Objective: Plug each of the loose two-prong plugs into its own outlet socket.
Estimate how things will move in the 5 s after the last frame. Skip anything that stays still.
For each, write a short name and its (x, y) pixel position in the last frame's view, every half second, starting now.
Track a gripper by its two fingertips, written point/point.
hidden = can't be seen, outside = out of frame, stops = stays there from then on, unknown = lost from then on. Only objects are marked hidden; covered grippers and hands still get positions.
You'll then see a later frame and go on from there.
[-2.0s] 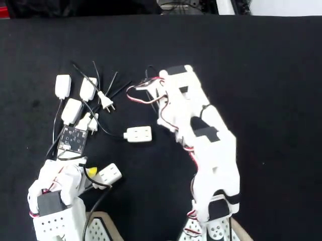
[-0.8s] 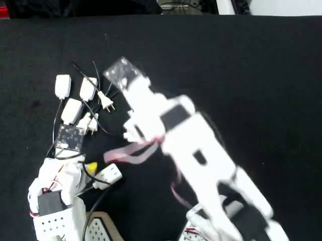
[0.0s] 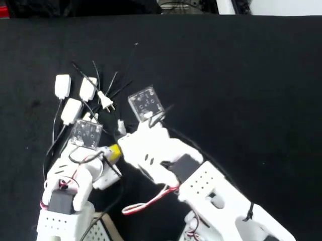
white outlet socket with black cord: (108, 176) (108, 176) (108, 176) (108, 176) (108, 176) (107, 176) (105, 179) (105, 179) (105, 179) (103, 181) (123, 173)
white two-prong plug with black cord: (122, 129) (124, 135) (127, 138) (130, 140) hidden hidden hidden hidden hidden hidden hidden
left gripper: (124, 145)/(94, 133) (121, 137)/(86, 129) (119, 135)/(83, 128) (113, 136)/(80, 131) (86, 157)/(59, 151) (75, 167)/(51, 161) stops
right gripper: (116, 132)/(126, 125) (117, 137)/(127, 130) (121, 141)/(130, 133) (124, 143)/(132, 136) (120, 157)/(128, 151) (112, 170)/(120, 164) (107, 174)/(115, 168) (108, 172)/(115, 166) (106, 174)/(114, 168) (104, 176)/(112, 170) (124, 169)/(132, 163)

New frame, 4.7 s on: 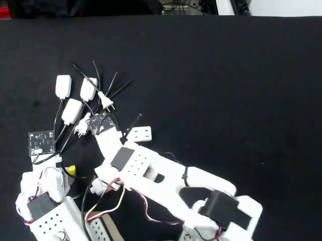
white outlet socket with black cord: (105, 182) (133, 169) (164, 154) (198, 128) (194, 108) (187, 86) (180, 85) stops
left gripper: (75, 166)/(51, 161) (75, 165)/(51, 160) (74, 165)/(50, 160) (74, 165)/(50, 160) (74, 165)/(50, 160) (74, 165)/(50, 160) (74, 165)/(50, 160) (80, 164)/(56, 157) (109, 158)/(85, 145) (125, 161)/(109, 141) (128, 155)/(122, 133)
right gripper: (106, 177)/(113, 171) (134, 164)/(142, 159) (165, 148)/(174, 144) (200, 121)/(209, 119) (197, 100)/(206, 99) (189, 77)/(198, 77) (180, 75)/(192, 74) (184, 72)/(202, 71) (206, 90)/(222, 87) (211, 115)/(226, 109) (210, 134)/(225, 127)

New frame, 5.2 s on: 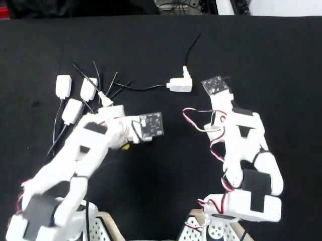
white outlet socket with black cord: (138, 134) (140, 133) (141, 139) (127, 156) (103, 161) (108, 168) stops
white two-prong plug with black cord: (106, 100) (106, 100) (106, 100) (106, 100) (106, 100) (106, 100) (106, 100) (105, 101) (104, 102) (103, 105) (101, 110)
left gripper: (129, 148)/(126, 128) (131, 143)/(130, 126) (132, 149)/(132, 132) (121, 165)/(117, 151) (100, 179)/(91, 163) (103, 177)/(88, 159) (84, 150)/(59, 147) (70, 156)/(45, 155) (71, 161)/(47, 158) stops
right gripper: (211, 138)/(225, 131) (211, 137)/(225, 130) (211, 137)/(225, 130) (211, 137)/(225, 130) (211, 137)/(225, 130) (206, 135)/(220, 128) (171, 124)/(184, 115) (123, 107)/(135, 96) (106, 106)/(117, 96) (99, 108)/(108, 99) (98, 113)/(106, 105)

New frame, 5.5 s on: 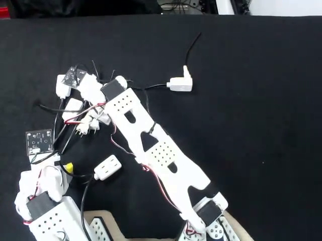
white two-prong plug with black cord: (99, 114) (122, 117) (149, 135) (172, 148) (179, 150) (177, 155) (177, 156) stops
right gripper: (98, 118)/(103, 110) (121, 122)/(125, 113) (148, 140)/(153, 131) (171, 152)/(175, 143) (178, 154)/(182, 145) (176, 159)/(179, 150) (175, 162)/(179, 150) (176, 160)/(178, 148) (177, 159)/(179, 145) (177, 160)/(178, 148) (176, 162)/(178, 153)

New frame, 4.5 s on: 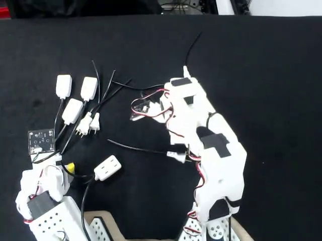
white two-prong plug with black cord: (177, 156) (177, 158) (172, 155) (168, 152) (164, 150) hidden (128, 120) (130, 122) (131, 124) (132, 125) (130, 127)
left gripper: (74, 163)/(50, 159) (74, 163)/(50, 159) (74, 163)/(50, 159) (74, 163)/(50, 159) (74, 163)/(50, 159) (84, 139)/(52, 136) (114, 131)/(80, 123) (135, 133)/(104, 119) (134, 135)/(103, 122) (133, 136)/(102, 124) (129, 134)/(99, 122)
right gripper: (177, 160)/(178, 148) (176, 162)/(178, 153) (171, 159)/(174, 150) (166, 156)/(171, 148) (162, 153)/(167, 145) (137, 143)/(144, 136) (120, 119)/(129, 111) (123, 121)/(133, 114) (123, 123)/(133, 116) (124, 124)/(133, 117) (123, 126)/(132, 119)

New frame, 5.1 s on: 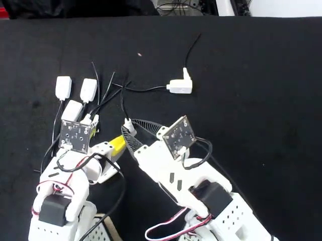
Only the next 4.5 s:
white outlet socket with black cord: (106, 171) (106, 171) (106, 171) (106, 171) (106, 172) (105, 173) (111, 164) (119, 152) (120, 150) (120, 150)
white two-prong plug with black cord: (130, 127) (126, 125) (132, 136) (157, 124) (161, 123) (161, 123) (166, 121) (171, 118) (152, 127) (131, 138)
left gripper: (128, 133)/(98, 121) (120, 121)/(89, 114) (111, 141)/(80, 131) (112, 175)/(93, 154) (112, 187)/(98, 165) (105, 185)/(96, 168) (118, 179)/(102, 160) (134, 173)/(110, 148) (112, 164)/(84, 144) (95, 166)/(70, 149)
right gripper: (122, 126)/(131, 119) (122, 127)/(129, 119) (127, 139)/(136, 132) (152, 127)/(161, 121) (157, 127)/(166, 121) (157, 127)/(166, 121) (162, 124)/(171, 119) (167, 122)/(176, 116) (148, 130)/(156, 124) (127, 142)/(135, 135)

